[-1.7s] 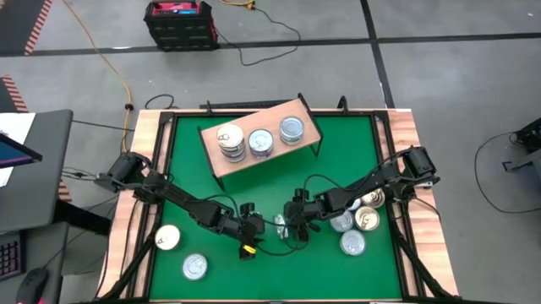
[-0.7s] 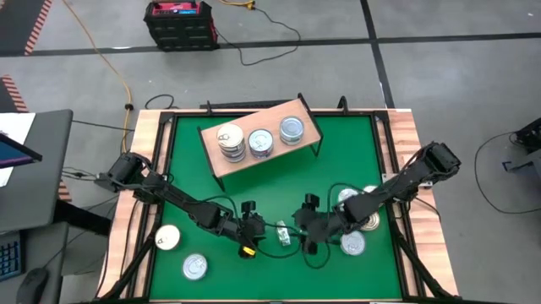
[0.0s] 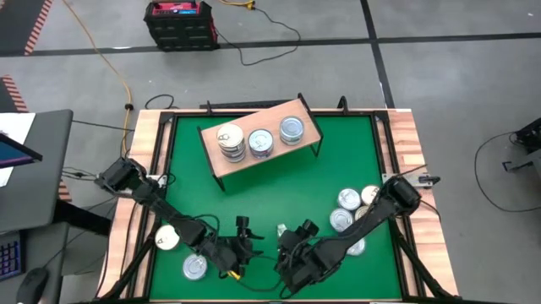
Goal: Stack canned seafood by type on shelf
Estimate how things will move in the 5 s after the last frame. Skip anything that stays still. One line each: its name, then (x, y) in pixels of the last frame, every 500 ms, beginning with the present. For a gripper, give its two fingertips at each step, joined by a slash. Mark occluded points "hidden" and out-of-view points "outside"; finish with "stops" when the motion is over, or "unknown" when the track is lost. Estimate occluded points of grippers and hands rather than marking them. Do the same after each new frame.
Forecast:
silver can with green-white label: (283, 236) (283, 232) (282, 229) (281, 227) (283, 222) (290, 186) (291, 136) (290, 123) stops
robot's left gripper: (264, 240)/(263, 251) (256, 253)/(255, 265) (250, 255)/(248, 266) (250, 256)/(248, 267) (245, 259)/(242, 271) (231, 224)/(230, 236) (227, 204)/(228, 216) (224, 183)/(227, 194) (225, 185)/(227, 196) stops
robot's right gripper: (278, 246)/(288, 232) (277, 239)/(290, 228) (275, 236)/(288, 227) (275, 233)/(287, 223) (280, 231)/(285, 225) (283, 189)/(287, 182) (293, 133)/(296, 125) (288, 126)/(289, 117) (286, 132)/(287, 121) (291, 135)/(293, 120) (292, 136)/(294, 122)

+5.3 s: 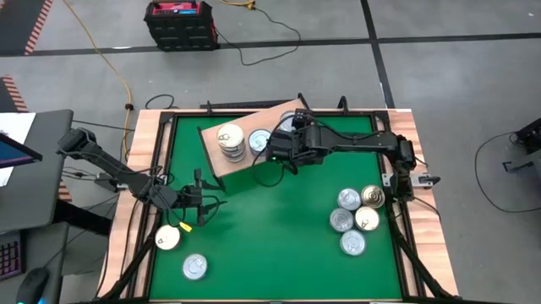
silver can with blue label: (194, 267) (194, 267) (194, 267) (194, 267) (209, 260) (237, 226) (244, 215) (246, 212) (258, 229) (260, 233) (260, 233)
robot's left gripper: (226, 189)/(227, 200) (226, 191)/(227, 202) (223, 219)/(218, 230) (206, 246)/(200, 256) (206, 253)/(203, 263) (239, 224)/(239, 235) (240, 210)/(242, 221) (240, 209)/(242, 219) (239, 214)/(241, 223) (243, 228)/(243, 239) (246, 231)/(246, 242)
robot's right gripper: (294, 136)/(297, 121) (293, 148)/(297, 133) (270, 212)/(271, 196) (264, 228)/(269, 213) (266, 231)/(270, 215) (267, 226)/(271, 211) (263, 218)/(268, 204) (266, 226)/(271, 211) (267, 229)/(272, 214) (269, 240)/(272, 225) (274, 243)/(276, 228)

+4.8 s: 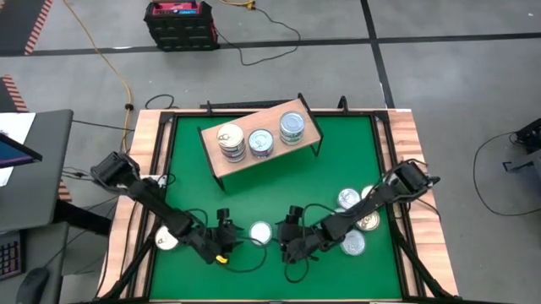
robot's left gripper: (244, 231)/(243, 242) (251, 233)/(250, 243) (251, 232)/(250, 243) (251, 234)/(251, 244) (247, 234)/(247, 245) (248, 237)/(246, 248) (245, 237)/(243, 248) (242, 240)/(241, 251) (246, 219)/(246, 229) (251, 228)/(250, 238) (254, 229)/(254, 240)
robot's right gripper: (273, 240)/(276, 225) (271, 239)/(274, 224) (261, 240)/(263, 225) (253, 235)/(254, 220) (254, 235)/(255, 220) (253, 231)/(255, 216) (250, 228)/(253, 212) (267, 241)/(270, 225) (268, 237)/(272, 222) (264, 229)/(268, 214) (261, 221)/(265, 206)

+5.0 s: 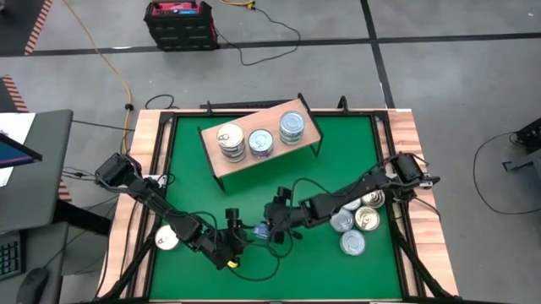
silver can with blue label: (264, 231) (265, 233) (267, 234) (267, 234) (268, 234) (275, 229) (275, 205) (267, 171) (261, 146) (260, 139) (259, 139)
robot's left gripper: (254, 229)/(254, 240) (253, 233)/(253, 243) (253, 235)/(252, 246) (249, 236)/(248, 247) (248, 235)/(247, 246) (248, 229)/(248, 240) (246, 241)/(244, 252) (246, 256)/(241, 267) (245, 255)/(241, 266) (246, 249)/(243, 260) (246, 249)/(242, 260)
robot's right gripper: (261, 221)/(265, 206) (263, 217)/(266, 202) (265, 237)/(266, 221) (266, 240)/(266, 224) (269, 242)/(268, 228) (274, 235)/(273, 226) (284, 215)/(284, 206) (268, 178)/(268, 169) (264, 142)/(265, 134) (260, 143)/(260, 134) (259, 147)/(260, 133)

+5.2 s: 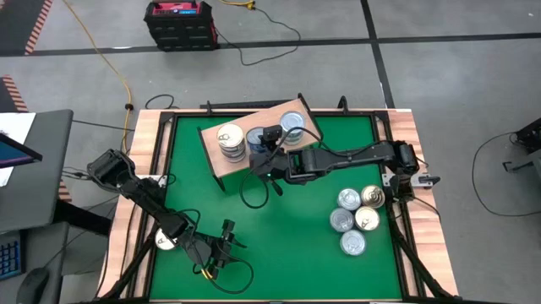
gold-lidded can: (167, 237) (167, 237) (167, 237) (167, 237) (167, 237) hidden hidden hidden (243, 244) (247, 245) (257, 242)
robot's left gripper: (246, 250)/(242, 260) (246, 248)/(243, 259) (245, 247)/(242, 258) (240, 251)/(237, 263) (211, 247)/(208, 259) (172, 230)/(172, 241) (200, 227)/(200, 237) (216, 241)/(215, 252) (227, 245)/(227, 255) (233, 244)/(234, 254) (247, 239)/(248, 250)
robot's right gripper: (259, 148)/(260, 133) (263, 151)/(264, 136) (262, 168)/(263, 152) (273, 220)/(276, 205) (271, 243)/(275, 226) (268, 233)/(272, 217) (265, 230)/(269, 214) (266, 245)/(266, 229) (263, 249)/(262, 233) (261, 248)/(260, 232) (267, 246)/(268, 230)

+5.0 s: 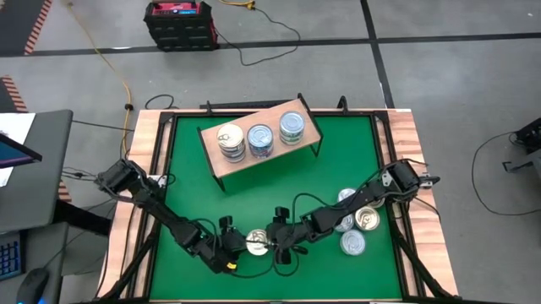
gold-lidded can: (258, 241) (263, 245) (265, 240) (265, 238) (265, 239) (264, 238) (263, 236) (257, 226) (232, 185) (225, 159) (227, 139)
robot's left gripper: (247, 238)/(248, 249) (252, 238)/(253, 249) (258, 239)/(258, 250) (258, 239)/(258, 251) (258, 240)/(259, 251) (258, 234)/(260, 253) (259, 228)/(262, 246) (254, 228)/(255, 240) (234, 181)/(236, 192) (222, 139)/(224, 147) (227, 124)/(228, 129)
robot's right gripper: (268, 246)/(268, 231) (272, 247)/(272, 232) (275, 246)/(274, 231) (273, 245)/(273, 229) (271, 242)/(271, 227) (265, 241)/(267, 225) (264, 243)/(266, 227) (271, 246)/(273, 228) (275, 230)/(279, 214) stops

